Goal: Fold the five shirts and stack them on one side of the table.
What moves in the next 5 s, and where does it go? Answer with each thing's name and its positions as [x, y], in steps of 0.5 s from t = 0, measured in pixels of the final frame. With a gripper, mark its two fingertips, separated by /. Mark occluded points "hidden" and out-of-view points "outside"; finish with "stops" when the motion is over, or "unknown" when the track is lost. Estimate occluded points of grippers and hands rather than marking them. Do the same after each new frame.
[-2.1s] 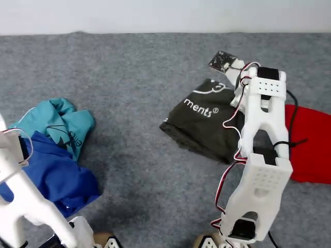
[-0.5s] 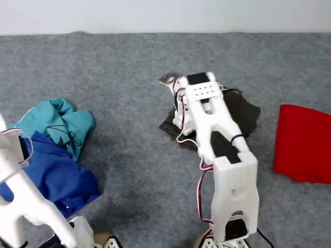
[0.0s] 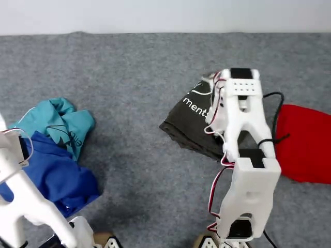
dark olive printed shirt: [210, 120] [210, 120] [210, 120] [210, 120] [210, 118] [210, 115] [223, 118] [254, 127] [285, 128] [302, 124] [305, 127]
left gripper: [25, 160]/[22, 161] [29, 158]/[25, 159] [29, 157]/[26, 159] [30, 157]/[26, 159] [31, 158]/[27, 159] [33, 159]/[29, 160] stops
right gripper: [221, 123]/[227, 120] [208, 130]/[215, 127] [211, 122]/[221, 123] [215, 114]/[227, 120] [217, 111]/[227, 117] [218, 110]/[224, 113] [231, 111]/[235, 113] [262, 116]/[266, 117] [292, 117]/[296, 117] [311, 116]/[315, 116] [319, 123]/[323, 122]

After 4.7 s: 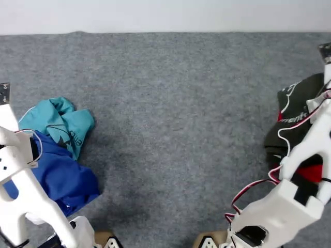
dark olive printed shirt: [305, 122] [306, 130] [305, 132] [305, 135] stops
left gripper: [34, 159]/[29, 161] [34, 159]/[29, 161] [34, 159]/[29, 161] [34, 159]/[29, 161] [34, 159]/[30, 161] [34, 159]/[30, 161] [38, 159]/[34, 161] [38, 159]/[34, 161] [41, 160]/[36, 162] [41, 160]/[35, 162] [46, 166]/[33, 165]
right gripper: [315, 116]/[320, 116] [321, 127]/[325, 127] [307, 132]/[315, 131] [294, 138]/[304, 135] [286, 141]/[297, 138] outside outside outside outside [322, 129]/[329, 128] [298, 140]/[304, 139]

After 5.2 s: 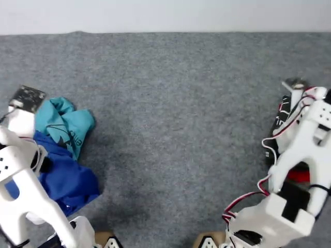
royal blue shirt: [49, 177] [49, 177] [49, 160] [75, 119] [124, 135] [153, 145] [149, 144] [147, 144] [148, 144] [150, 143] [153, 142]
left gripper: [49, 169]/[33, 166] [54, 173]/[45, 171] [48, 135]/[44, 135] [84, 76]/[80, 77] [97, 108]/[92, 107] [86, 135]/[80, 134] [39, 156]/[33, 159] [12, 168]/[4, 174] [13, 170]/[5, 175] [19, 168]/[11, 172] [43, 151]/[32, 152]
right gripper: [286, 146]/[292, 145] [280, 152]/[287, 151] [278, 156]/[284, 155] [275, 157]/[282, 156] [261, 157]/[268, 156] [231, 158]/[239, 155] [178, 158]/[189, 153] [141, 160]/[152, 154] [131, 164]/[138, 159] [144, 156]/[148, 153] [172, 132]/[175, 128]

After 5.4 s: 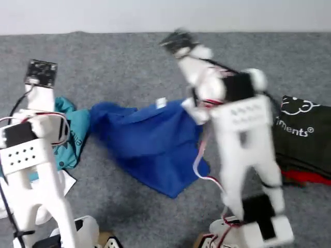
royal blue shirt: [155, 142] [161, 142] [166, 142] [171, 144] [173, 148] [172, 150] [166, 154] [160, 154] stops
left gripper: [63, 137]/[50, 137] [100, 123]/[85, 122] [136, 109]/[120, 107] [164, 108]/[150, 105] [159, 118]/[153, 116] [145, 129]/[140, 127] [123, 162]/[113, 156] [119, 150]/[105, 141] [128, 122]/[111, 113] [133, 123]/[115, 115] [136, 131]/[122, 124]
right gripper: [194, 112]/[198, 109] [207, 126]/[210, 123] [220, 140]/[223, 136] [228, 149]/[231, 145] stops

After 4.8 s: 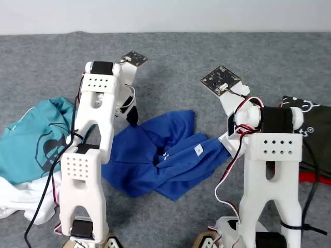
royal blue shirt: [160, 154] [161, 156] [160, 155] [159, 154] [157, 152] [148, 146] [142, 141] stops
left gripper: [134, 126]/[117, 117] [140, 139]/[131, 135] [141, 134]/[134, 130] [143, 128]/[137, 126] [139, 126]/[134, 124] [110, 135]/[104, 133] [94, 144]/[84, 138] [96, 149]/[79, 139] [96, 144]/[79, 139] [90, 142]/[74, 139] [94, 145]/[79, 142]

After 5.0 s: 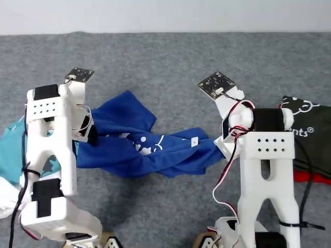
royal blue shirt: [141, 142] [141, 142] [141, 142] [141, 142] [141, 141] [143, 138] [144, 135] [145, 132] [146, 130] [147, 128] [147, 127]
left gripper: [94, 145]/[79, 142] [98, 143]/[88, 140] [101, 142]/[93, 139] [102, 142]/[95, 139] [98, 138]/[94, 138] [89, 128]/[85, 128] [81, 117]/[77, 118] [69, 106]/[66, 107] [45, 92]/[43, 93] [21, 78]/[19, 80] [2, 67]/[0, 69]
right gripper: [222, 148]/[225, 145] [222, 148]/[225, 145] [222, 148]/[225, 145] [222, 148]/[225, 145] [222, 146]/[225, 143] [223, 138]/[226, 135] [225, 130]/[228, 127] [231, 119]/[235, 116] [261, 100]/[265, 97] [291, 80]/[296, 77] [315, 64]/[321, 61]

